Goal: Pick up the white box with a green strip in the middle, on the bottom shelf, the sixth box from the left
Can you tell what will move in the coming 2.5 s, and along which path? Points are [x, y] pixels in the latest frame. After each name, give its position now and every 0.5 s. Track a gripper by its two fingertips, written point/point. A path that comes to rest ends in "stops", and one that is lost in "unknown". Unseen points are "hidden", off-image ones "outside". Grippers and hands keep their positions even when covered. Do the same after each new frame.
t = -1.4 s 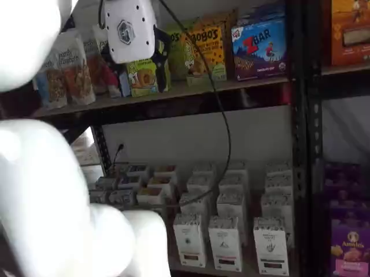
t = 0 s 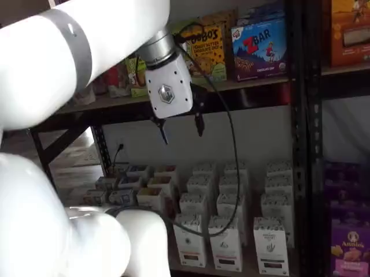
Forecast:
gripper: [170, 139]/[200, 131] [182, 162]/[211, 158] [194, 193]/[222, 190] [202, 216]/[229, 215] [210, 221]/[235, 220] [228, 221]/[252, 220]

